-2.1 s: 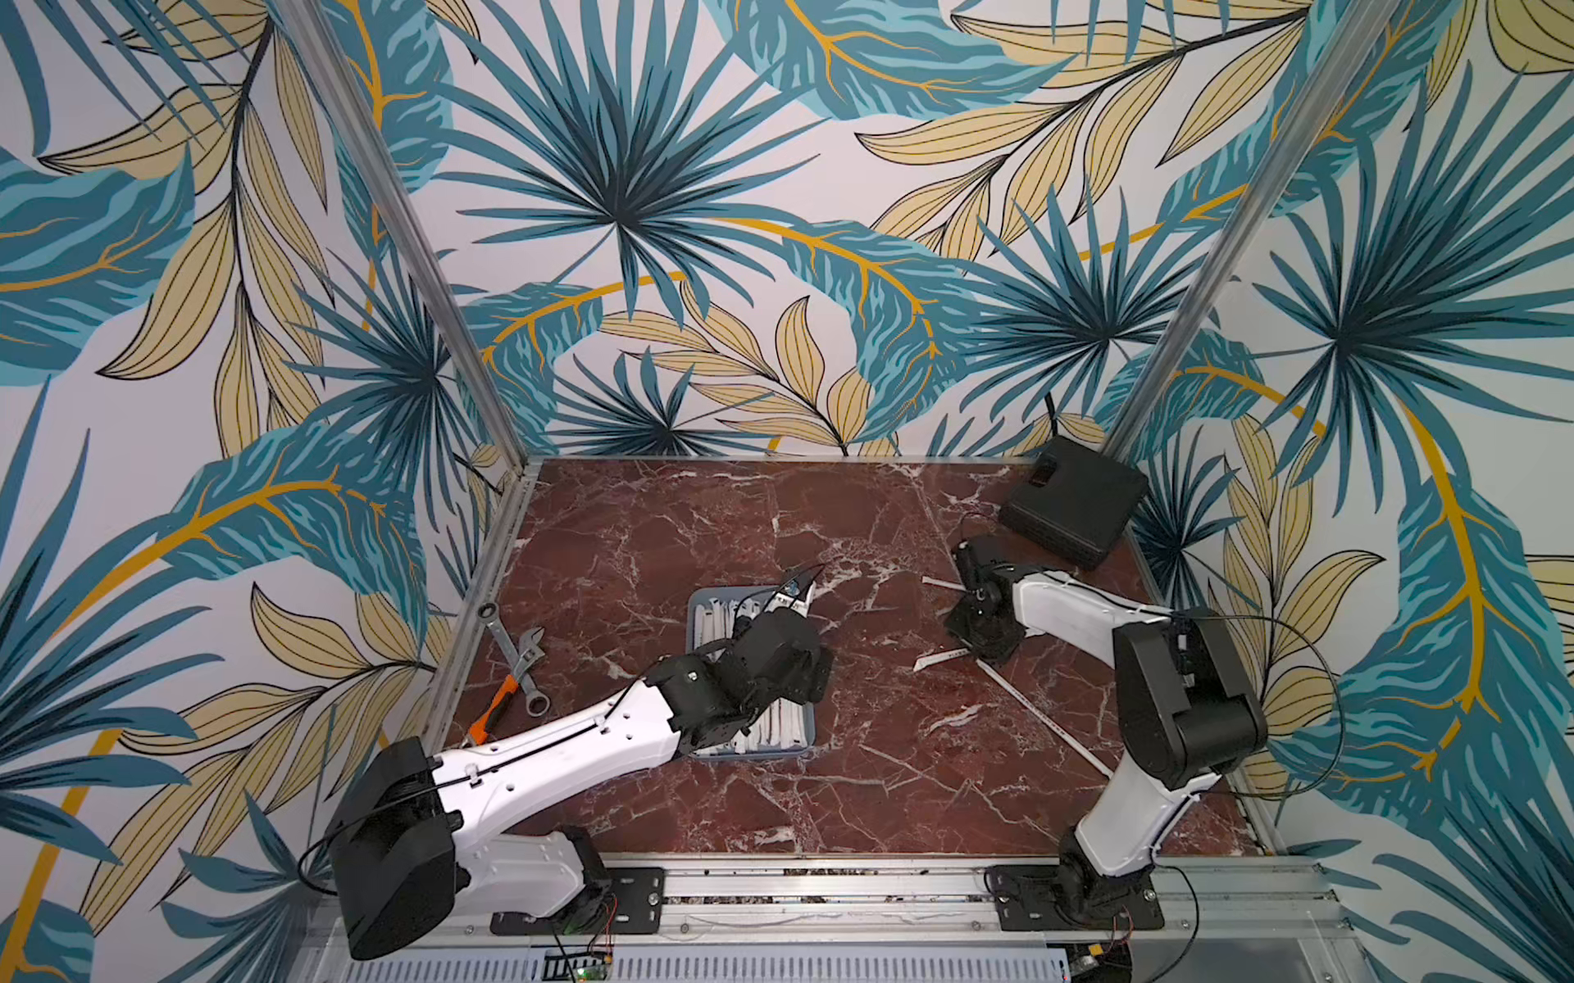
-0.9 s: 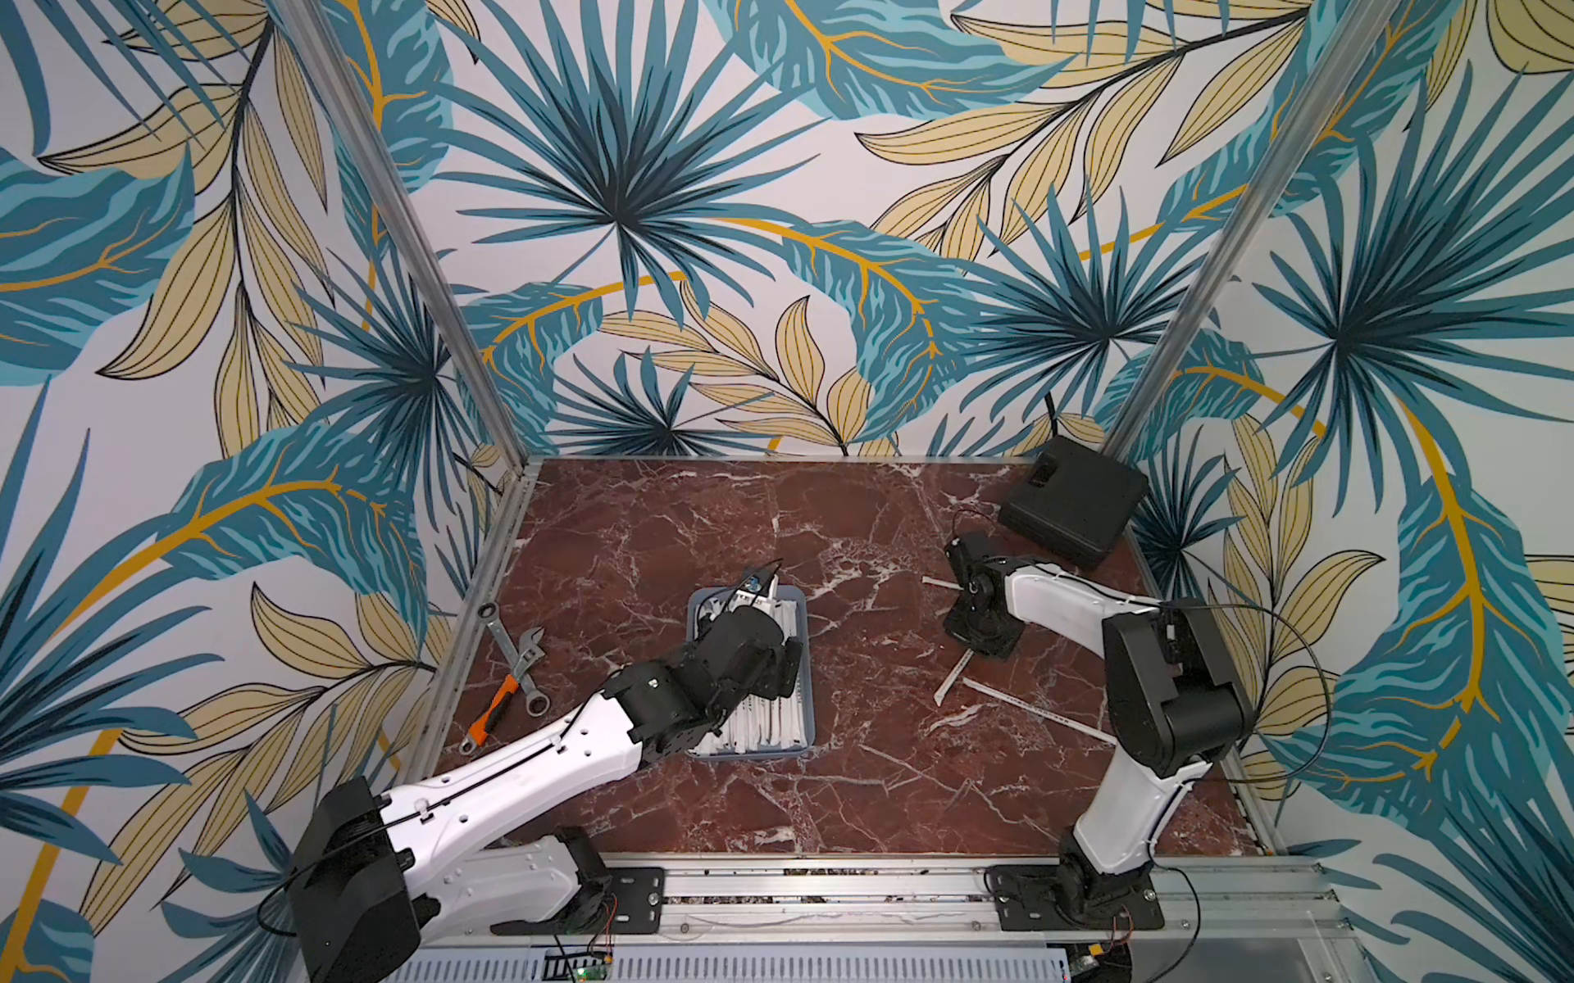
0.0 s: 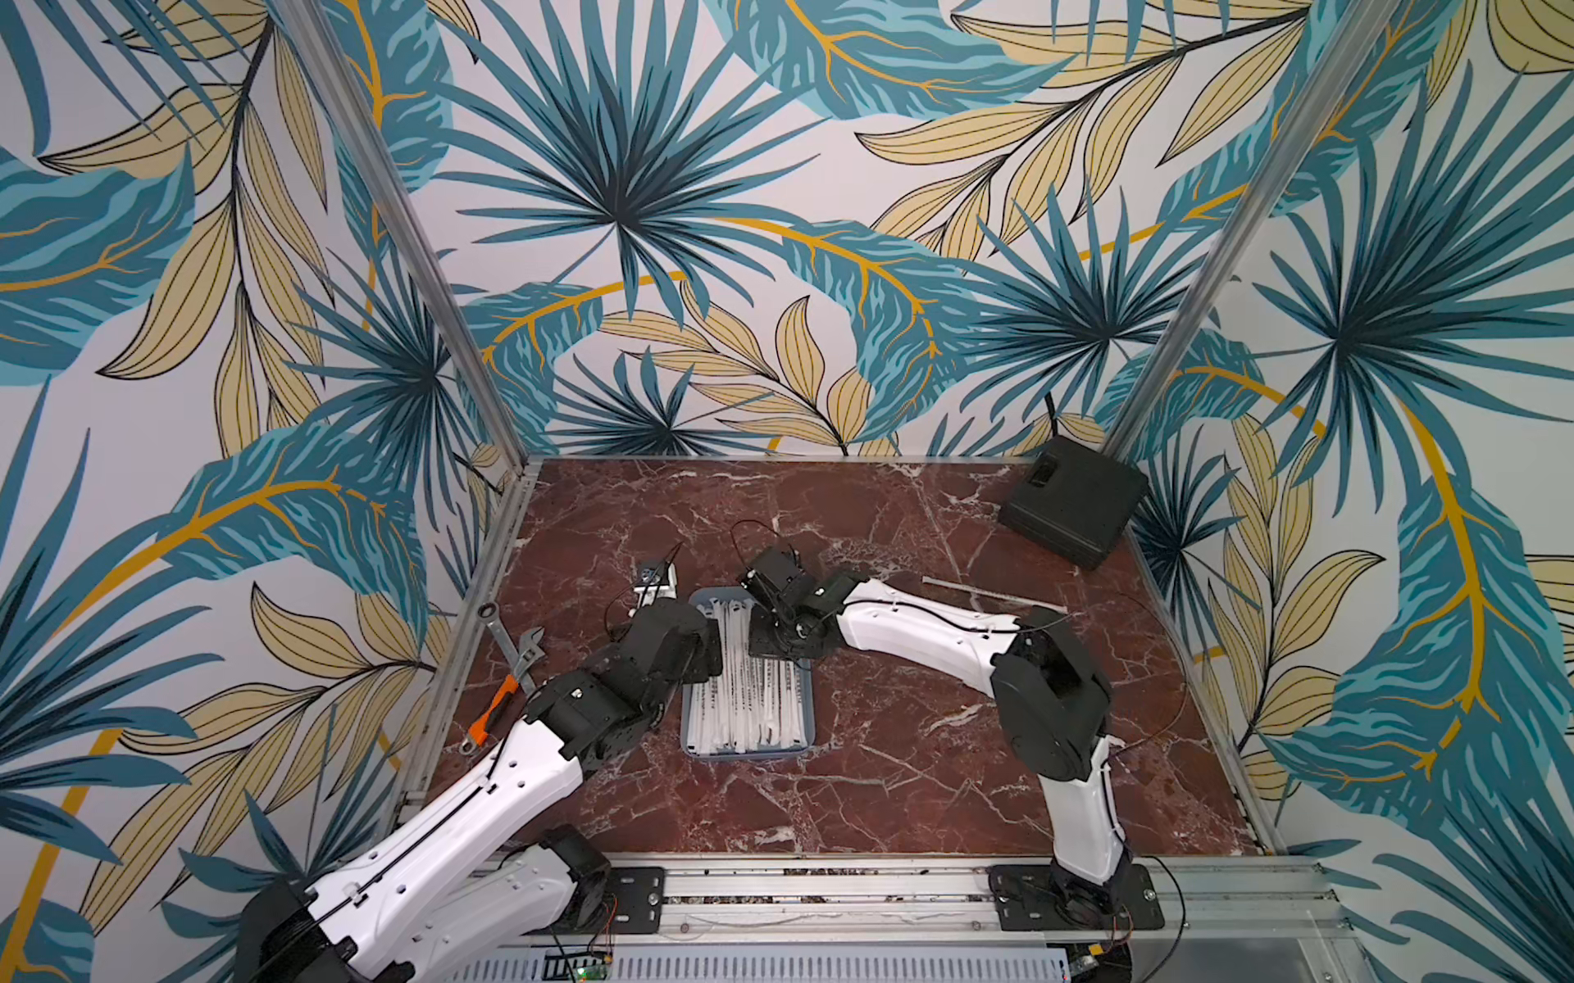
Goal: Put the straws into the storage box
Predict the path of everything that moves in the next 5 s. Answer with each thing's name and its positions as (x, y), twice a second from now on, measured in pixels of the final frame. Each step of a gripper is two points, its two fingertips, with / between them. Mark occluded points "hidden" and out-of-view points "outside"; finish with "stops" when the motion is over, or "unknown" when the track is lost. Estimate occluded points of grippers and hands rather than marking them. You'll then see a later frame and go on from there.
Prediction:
white wrapped straw: (1043, 713) (1043, 713) (1043, 713) (1045, 709) (1053, 700) (945, 688) (908, 681) (910, 681) (902, 681) (794, 667) (761, 674)
left gripper: (644, 568)/(666, 568) (647, 573)/(669, 573) (802, 597)/(821, 607) (788, 591)/(809, 599) (775, 585)/(797, 592) (752, 576)/(776, 582) (726, 569)/(751, 574) (711, 572)/(735, 575) (691, 573)/(715, 575) (608, 562)/(630, 562) (611, 571)/(633, 571)
right gripper: (794, 659)/(782, 659) (799, 668)/(780, 668) (996, 695)/(984, 683) (1006, 702)/(998, 688) (1016, 705)/(1011, 695) (937, 711)/(927, 706) (914, 689)/(902, 688) (917, 679)/(905, 679) (910, 678)/(897, 678) (801, 661)/(789, 661) (769, 672)/(756, 672)

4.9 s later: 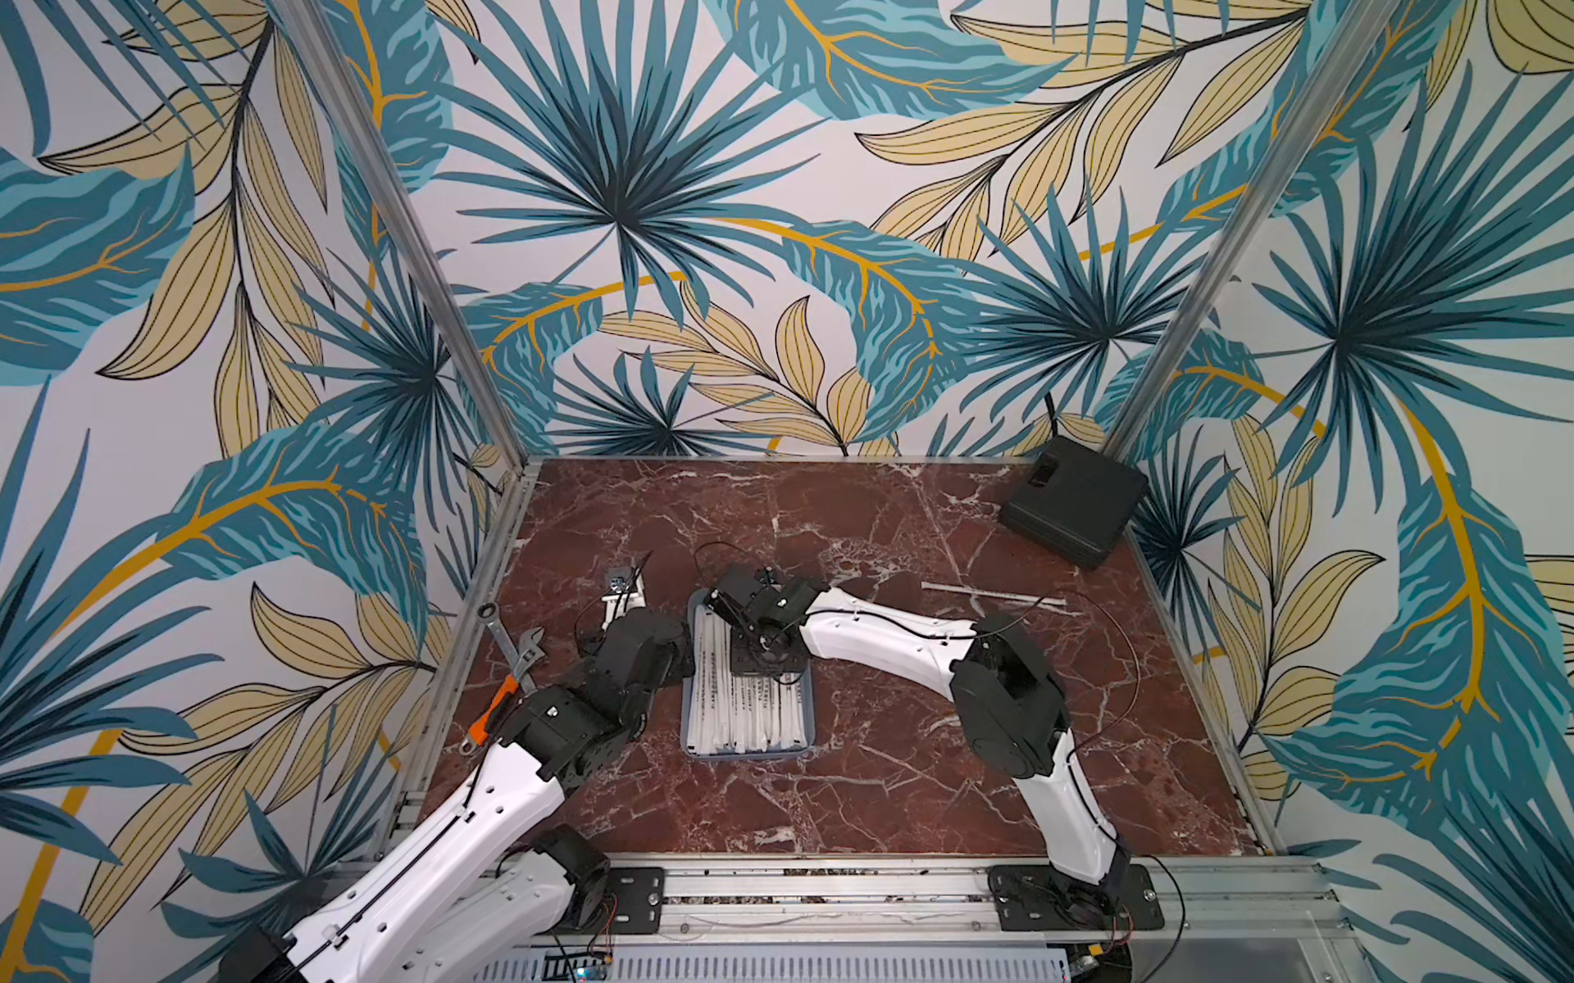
white wrapped straw: (994, 595) (994, 595) (994, 596) (994, 596) (991, 600) (980, 613) (968, 626) (886, 635) (769, 667) stops
left gripper: (610, 570)/(632, 570) (615, 573)/(637, 573) (657, 574)/(679, 576) (699, 576)/(721, 580) (728, 576)/(751, 581) (707, 570)/(729, 574) (685, 564)/(707, 567) (646, 560)/(668, 562) (622, 568)/(647, 568) stops
right gripper: (770, 671)/(758, 671) (767, 676)/(748, 676) (843, 648)/(826, 645) (918, 620)/(904, 614) (978, 600)/(966, 593) (975, 612)/(962, 607) (971, 624)/(959, 621) (893, 627)/(881, 625) (777, 662)/(763, 662) (785, 664)/(765, 664) (822, 618)/(803, 619)

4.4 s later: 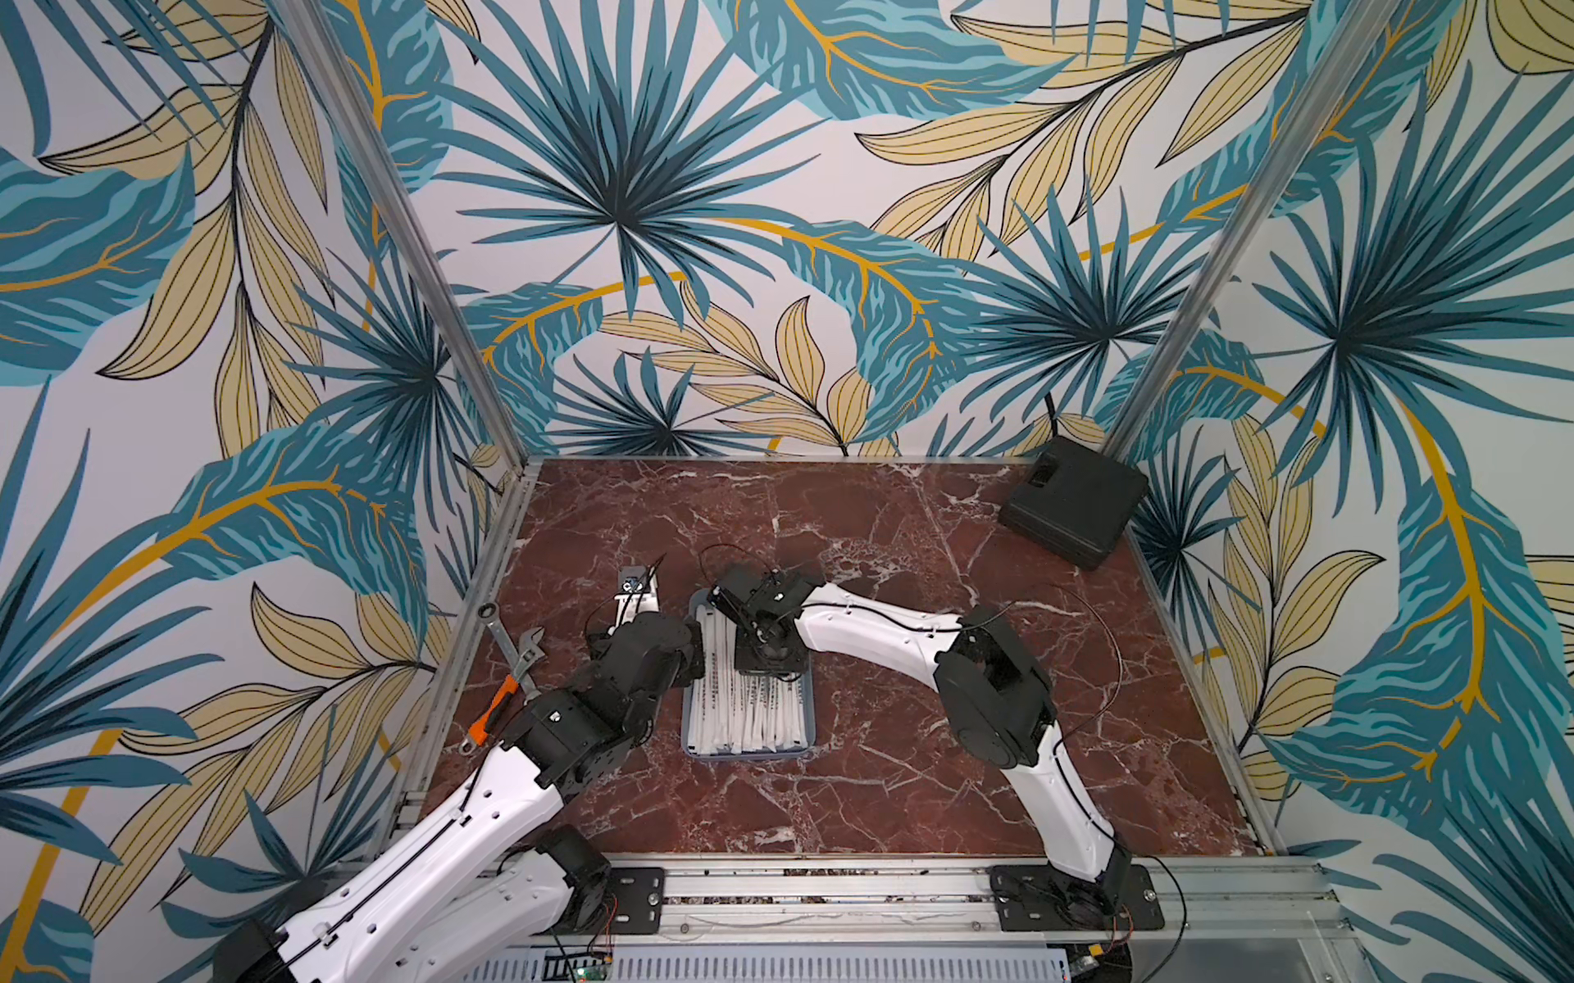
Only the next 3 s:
left gripper: (622, 570)/(647, 570) (620, 569)/(644, 569) (617, 568)/(642, 568) (615, 568)/(639, 568) (605, 562)/(628, 562) (595, 557)/(617, 557) (566, 558)/(588, 555)
right gripper: (777, 673)/(758, 673) (815, 627)/(795, 628) (853, 582)/(833, 583) (890, 536)/(871, 538) (970, 542)/(949, 543) (1049, 549)/(1027, 547) (1060, 553)/(1038, 550)

